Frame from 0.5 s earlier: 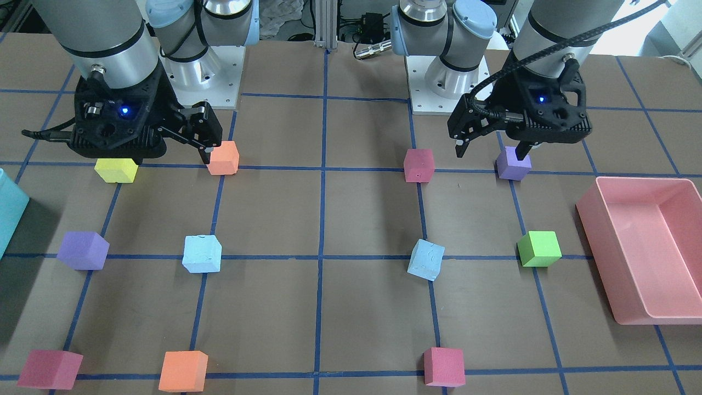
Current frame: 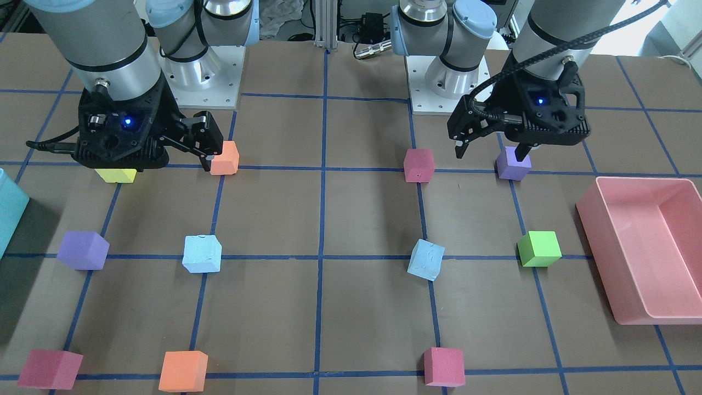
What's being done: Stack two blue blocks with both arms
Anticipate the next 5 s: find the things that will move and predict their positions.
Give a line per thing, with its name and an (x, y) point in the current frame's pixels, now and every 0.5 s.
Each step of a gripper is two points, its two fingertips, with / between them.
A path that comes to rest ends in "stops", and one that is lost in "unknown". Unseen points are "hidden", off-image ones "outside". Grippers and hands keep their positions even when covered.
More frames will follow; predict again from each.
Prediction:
light blue block: (202, 253) (202, 253) (202, 254) (208, 261) (214, 268) (230, 288) (284, 329) (314, 355) (314, 361) stops
light blue block: (426, 260) (426, 260) (426, 260) (426, 260) (426, 260) (426, 260) (425, 260) (424, 260) (423, 259) (423, 267) (423, 275)
robot's left gripper: (513, 159)/(459, 156) (493, 189)/(444, 187) (460, 232)/(416, 227) (442, 251)/(402, 243) (440, 258)/(402, 251) (445, 260)/(406, 252) (446, 262)/(406, 254) (445, 259)/(406, 251) (443, 255)/(405, 246) (436, 257)/(415, 251) (440, 264)/(420, 259)
robot's right gripper: (207, 168)/(146, 168) (206, 182)/(147, 182) (204, 241)/(154, 240) (216, 259)/(173, 259) (219, 260)/(194, 261) (236, 294)/(213, 295) (308, 349)/(283, 349) (324, 361)/(301, 360) (324, 367)/(300, 366) (324, 373)/(297, 370) (325, 375)/(274, 368)

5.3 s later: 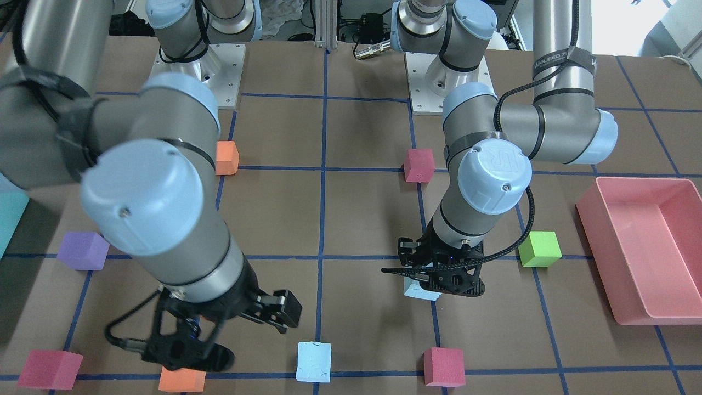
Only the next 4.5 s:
light blue block: (422, 281) (383, 305) (343, 330) (321, 346) (314, 353) stops
robot's left gripper: (437, 273)/(415, 270) (403, 294)/(379, 294) (352, 316)/(328, 318) (336, 337)/(311, 339) (331, 343)/(306, 343) (329, 350)/(304, 351) (336, 348)/(295, 349) (349, 333)/(296, 334) (438, 266)/(379, 261) (493, 165)/(436, 161)
robot's right gripper: (286, 330)/(228, 321) (208, 220)/(146, 213) (197, 179)/(141, 172) (203, 170)/(148, 165) stops

